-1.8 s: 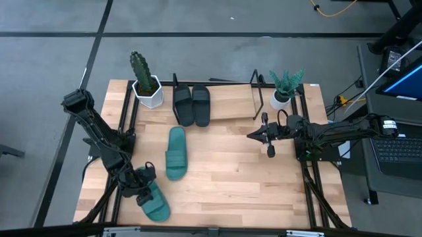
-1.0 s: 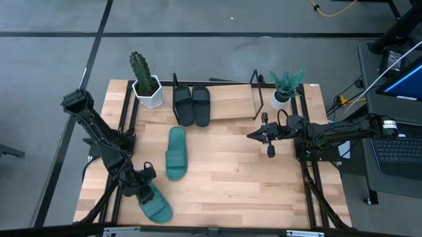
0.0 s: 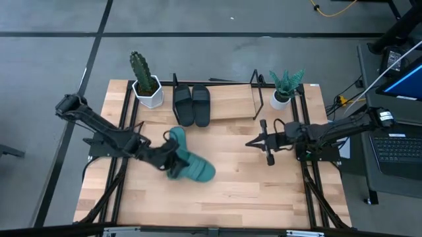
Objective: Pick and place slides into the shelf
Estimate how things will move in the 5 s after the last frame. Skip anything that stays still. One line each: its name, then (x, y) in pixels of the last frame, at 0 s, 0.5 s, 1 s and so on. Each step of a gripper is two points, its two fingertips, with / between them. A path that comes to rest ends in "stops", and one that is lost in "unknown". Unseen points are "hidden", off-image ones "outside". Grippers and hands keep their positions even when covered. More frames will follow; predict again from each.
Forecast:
teal slide sandal: (189, 165) (194, 152) (200, 149) (202, 146) (202, 147) (203, 146) (203, 146) (204, 146) (204, 144) (207, 135) (209, 135)
robot's left gripper: (189, 165)/(189, 165) (195, 150)/(195, 150) (199, 147)/(199, 147) (202, 144)/(202, 144) (202, 144)/(202, 144) (203, 144)/(203, 144) (203, 143)/(203, 143) (204, 143)/(204, 143) (203, 139)/(204, 141) (203, 137)/(203, 140) (200, 131)/(200, 132)
robot's right gripper: (246, 146)/(246, 145) (236, 150)/(236, 149) (222, 152)/(221, 151) (219, 158)/(216, 155) (215, 155)/(213, 153) (214, 149)/(212, 147) (214, 153)/(212, 151) (213, 152)/(213, 152) (213, 150)/(213, 150) (217, 139)/(217, 139) (219, 139)/(219, 139)

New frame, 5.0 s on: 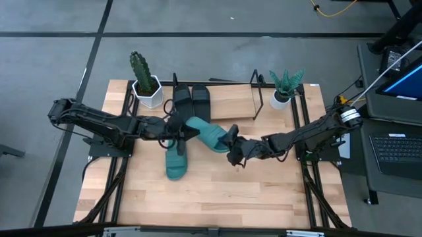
teal slide sandal: (209, 135) (215, 122) (222, 111) (229, 99) (229, 95) (227, 98) (225, 100) (222, 102) stops
robot's left gripper: (200, 131)/(200, 132) (200, 135)/(200, 135) (196, 144)/(196, 144) stops
robot's right gripper: (219, 139)/(219, 139) (224, 130)/(224, 130) (232, 115)/(232, 115) (235, 104)/(235, 104) (235, 98)/(235, 98) (232, 98)/(232, 98) (228, 100)/(228, 100) (223, 105)/(223, 105) (220, 109)/(220, 109) stops

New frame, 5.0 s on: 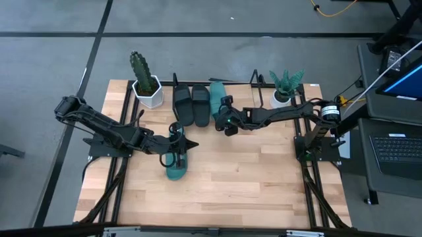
robot's left gripper: (199, 144)/(199, 144) (199, 144)/(199, 144) (199, 144)/(199, 144) (199, 144)/(199, 144) (196, 145)/(196, 145) (183, 146)/(183, 146) (174, 154)/(174, 154) (175, 153)/(175, 155) (174, 156)/(175, 162) (175, 150)/(176, 155) (173, 153)/(174, 158)
robot's right gripper: (219, 113)/(219, 113) (219, 114)/(219, 114) (218, 120)/(217, 117) (215, 123)/(214, 117) (217, 121)/(217, 121) (222, 130)/(222, 130) (218, 138)/(218, 137) (218, 138)/(218, 138) (217, 141)/(218, 141) stops

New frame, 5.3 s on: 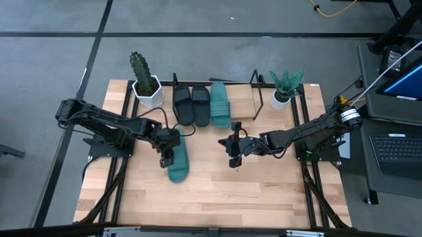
teal slide sandal: (177, 156) (179, 157) (180, 159) (188, 155) (199, 148) (210, 142) (213, 138) (215, 135) (215, 135) (215, 136) (215, 139)
robot's left gripper: (173, 154)/(174, 159) (172, 158)/(173, 162) (173, 158)/(174, 161) (181, 160)/(181, 160) (196, 151)/(196, 151) (208, 144)/(208, 144) (211, 136)/(211, 136) stops
robot's right gripper: (219, 142)/(219, 141) (219, 142)/(219, 141) (219, 143)/(219, 142) (219, 143)/(219, 142) (224, 147)/(223, 146) (227, 148)/(227, 147) (226, 149)/(225, 146) (226, 142)/(225, 138) (224, 142)/(222, 138) stops

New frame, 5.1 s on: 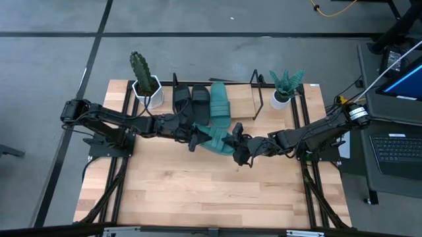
teal slide sandal: (216, 140) (217, 138) (220, 131) (228, 115) (240, 94) (243, 91) (242, 96) (241, 100) stops
robot's left gripper: (212, 137)/(212, 138) (211, 132)/(212, 134) (213, 127)/(214, 128) (214, 136)/(214, 136) (214, 140)/(214, 140) stops
robot's right gripper: (223, 141)/(223, 141) (225, 138)/(225, 138) (231, 134)/(231, 134) (240, 117)/(240, 117) (246, 101)/(246, 101) (248, 97)/(248, 97) (249, 99)/(249, 98) (247, 100)/(248, 100) (249, 101)/(249, 101) (249, 100)/(249, 100) (244, 105)/(244, 104)

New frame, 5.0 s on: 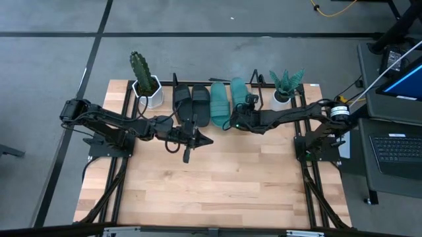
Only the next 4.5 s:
robot's left gripper: (213, 142)/(213, 142) (213, 142)/(213, 142) (213, 142)/(213, 142) (213, 142)/(213, 142) (213, 141)/(213, 141) (208, 130)/(208, 130) (191, 125)/(191, 125) (174, 124)/(174, 124) (171, 127)/(171, 127) (169, 126)/(169, 126)
robot's right gripper: (244, 105)/(244, 104) (241, 108)/(241, 108) (240, 109)/(241, 108) (239, 114)/(240, 108) (238, 116)/(239, 110) (246, 116)/(246, 116) (249, 127)/(249, 127) (251, 134)/(251, 134) (255, 136)/(255, 136) (262, 135)/(262, 135)

